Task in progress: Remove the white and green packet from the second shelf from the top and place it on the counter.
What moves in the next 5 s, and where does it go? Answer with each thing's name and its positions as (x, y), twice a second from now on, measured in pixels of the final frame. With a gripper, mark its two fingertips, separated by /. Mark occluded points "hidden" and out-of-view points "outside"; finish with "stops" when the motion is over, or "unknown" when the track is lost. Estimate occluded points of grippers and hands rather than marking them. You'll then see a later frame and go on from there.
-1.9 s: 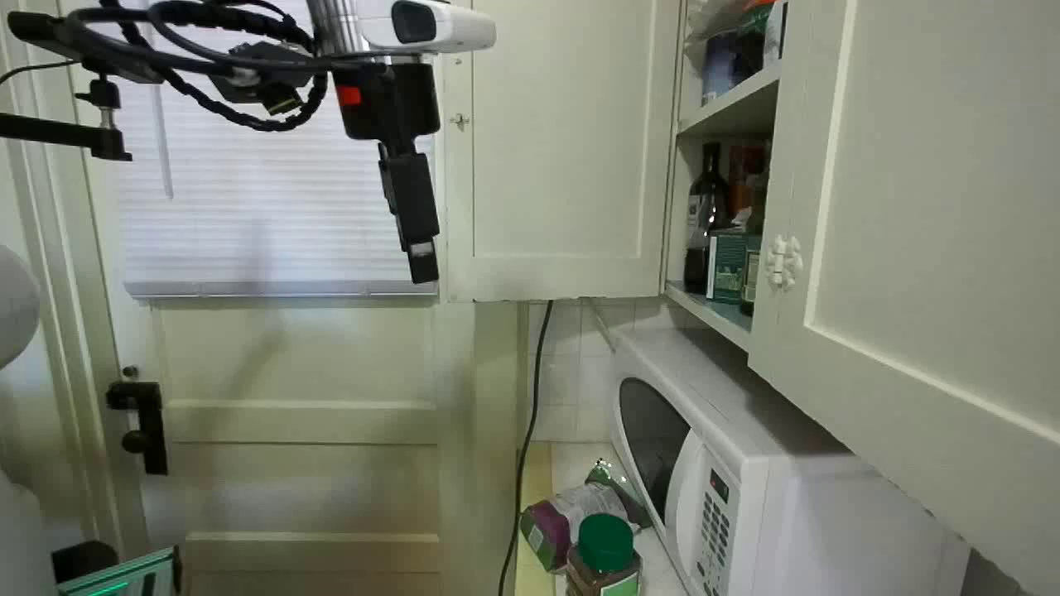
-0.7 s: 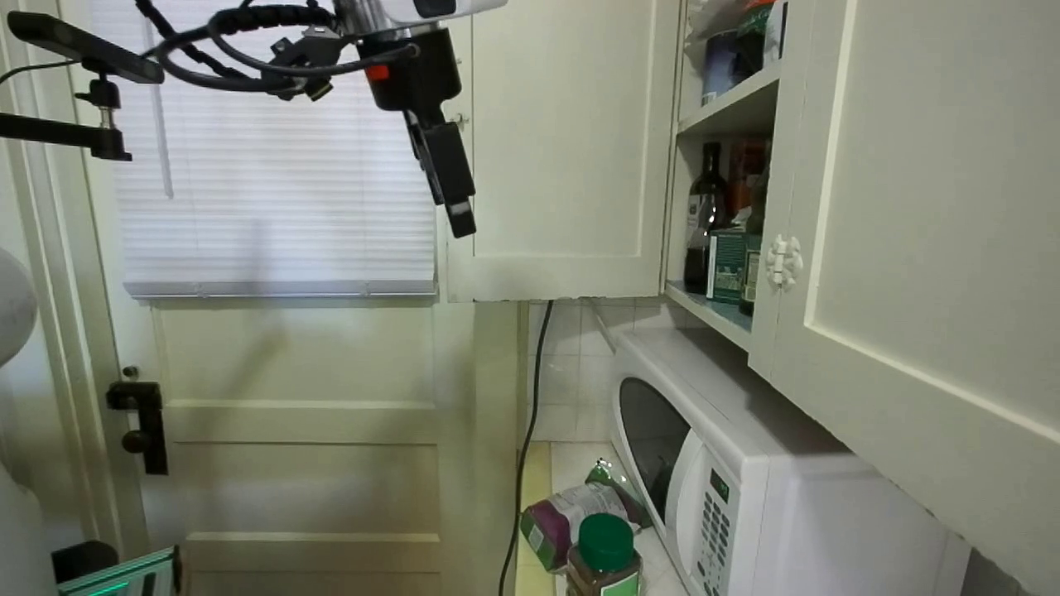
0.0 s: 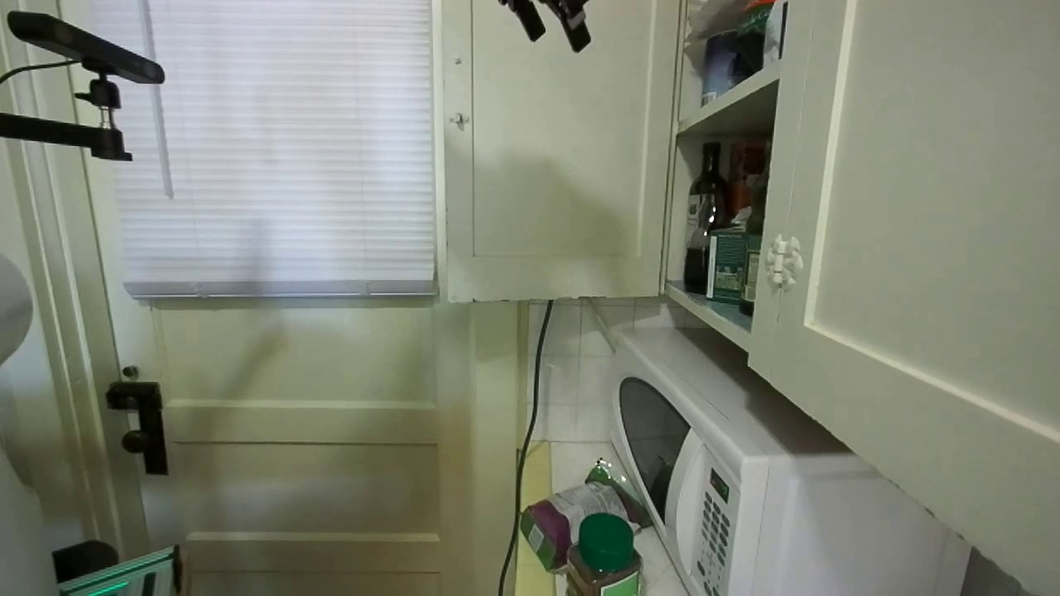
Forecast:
gripper: (583, 53)/(542, 45) outside outside outside outside outside outside outside outside outside outside

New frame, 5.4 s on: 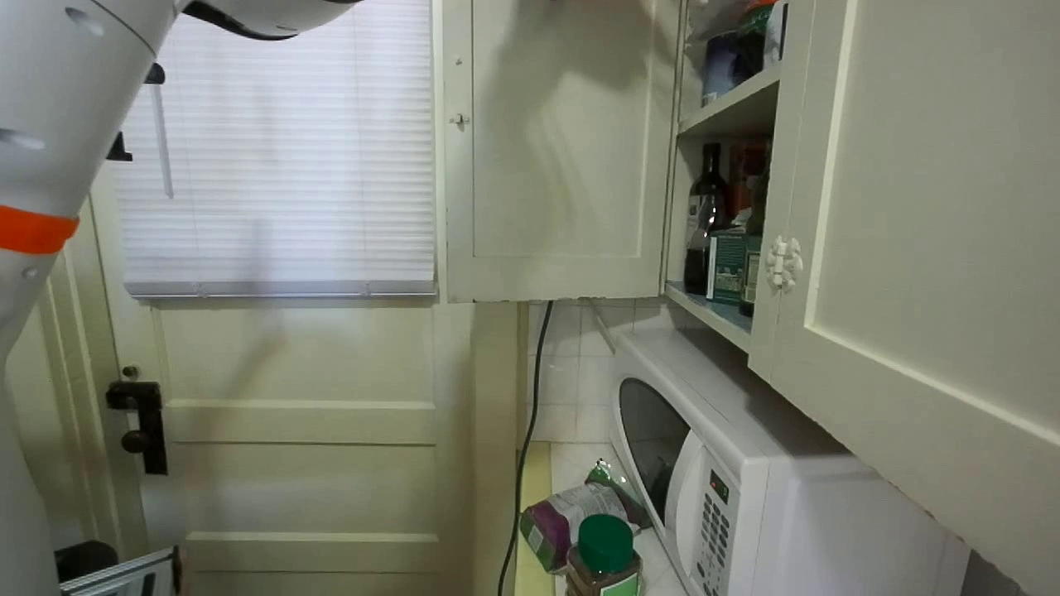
white and green packet: hidden hidden hidden hidden hidden (618, 87) (596, 183) (580, 267) (568, 341) (563, 381) (563, 391)
gripper: outside outside outside outside outside (610, 84)/(607, 84) (589, 161)/(587, 160) (572, 214)/(569, 212) (569, 317)/(566, 315) (559, 352)/(557, 350) (555, 368)/(553, 366)

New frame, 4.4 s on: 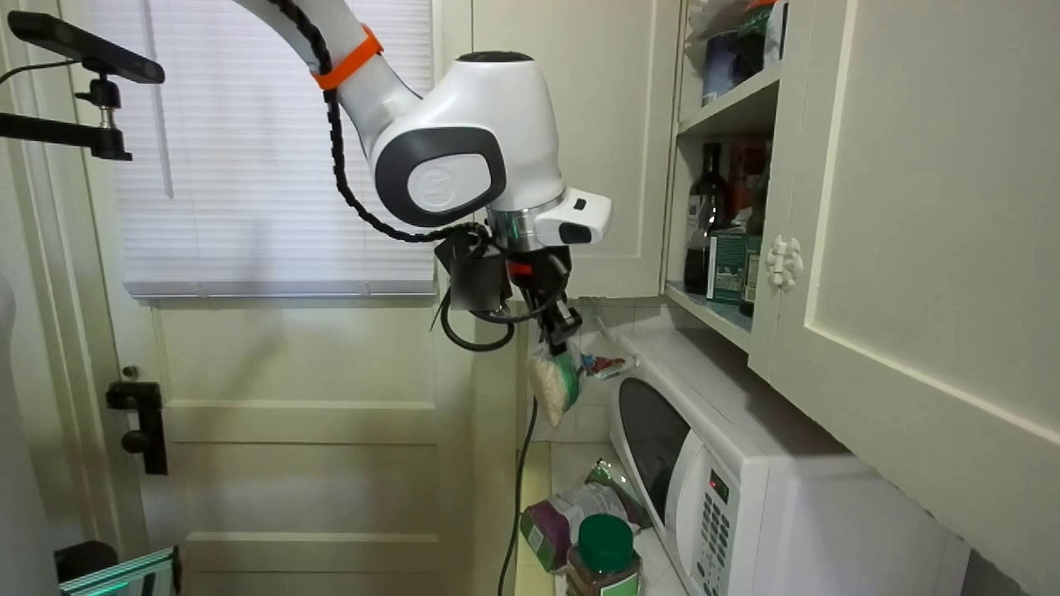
white and green packet: (563, 379) (563, 389) (568, 407) (575, 430) (582, 452) (588, 445) (592, 435) (583, 441) (577, 452) (571, 462) (564, 466)
gripper: (559, 352)/(556, 350) (556, 364)/(554, 362) (556, 364)/(553, 362) (556, 401)/(554, 400) (574, 438)/(572, 435) (581, 434)/(578, 432) (587, 403)/(584, 401) (578, 419)/(575, 417) (574, 432)/(572, 430) (570, 443)/(567, 441) (572, 463)/(559, 450)

